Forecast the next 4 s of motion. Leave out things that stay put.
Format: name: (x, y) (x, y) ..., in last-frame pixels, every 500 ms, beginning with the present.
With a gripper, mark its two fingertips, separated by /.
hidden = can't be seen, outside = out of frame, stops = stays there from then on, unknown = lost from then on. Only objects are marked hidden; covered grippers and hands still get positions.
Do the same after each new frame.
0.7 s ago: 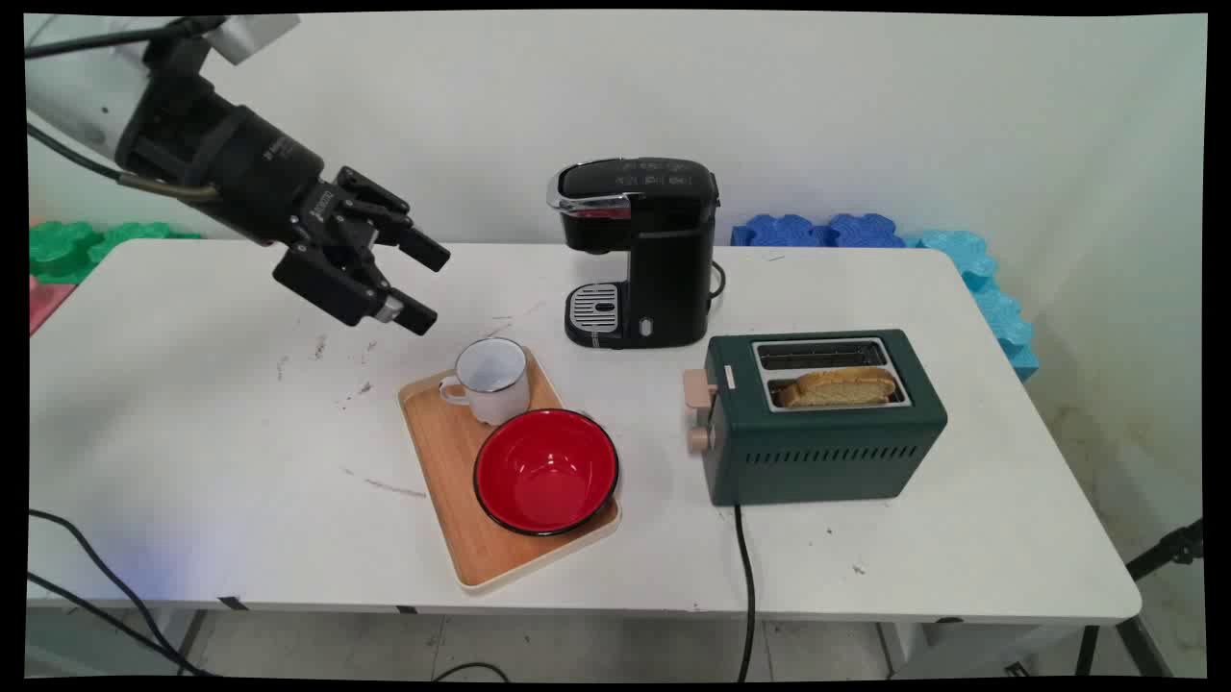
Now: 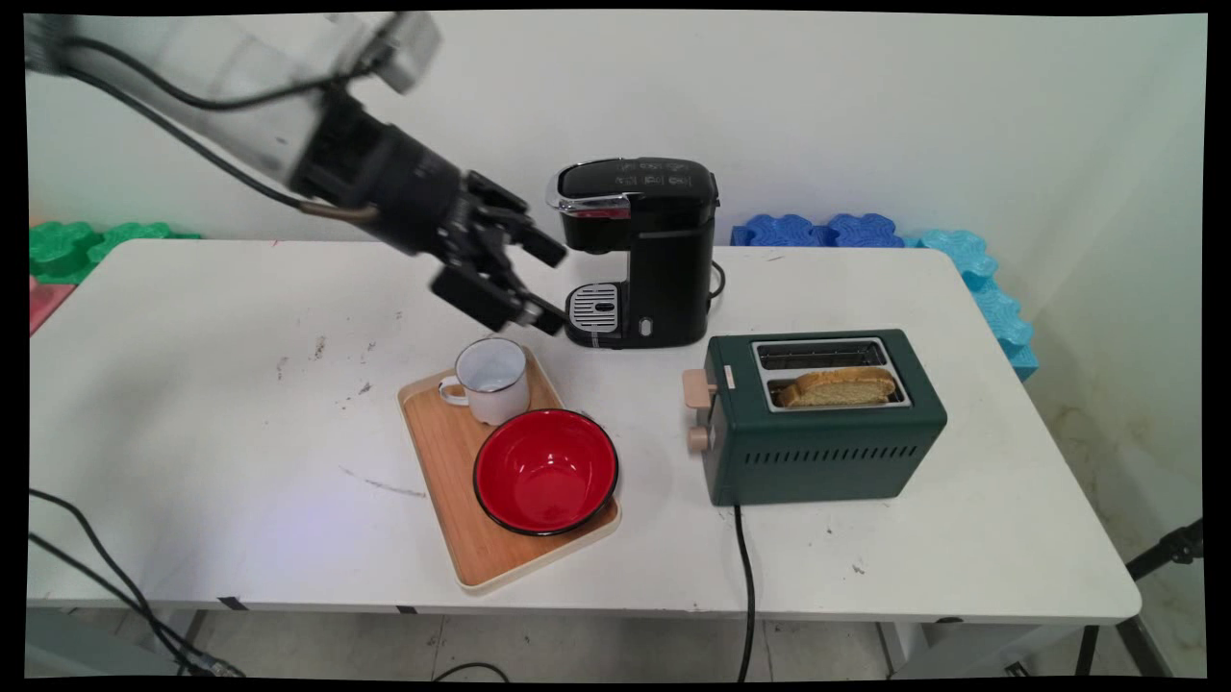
beige toaster lever: (696, 388) (696, 388) (696, 389) (696, 390) (696, 392) (696, 399) (695, 405) stops
black robot gripper: (562, 256)/(560, 325) (627, 306)/(620, 343) (684, 352)/(673, 362) (696, 368)/(685, 378) (708, 384)/(696, 394) (711, 390)/(700, 399) (709, 395)/(698, 402) stops

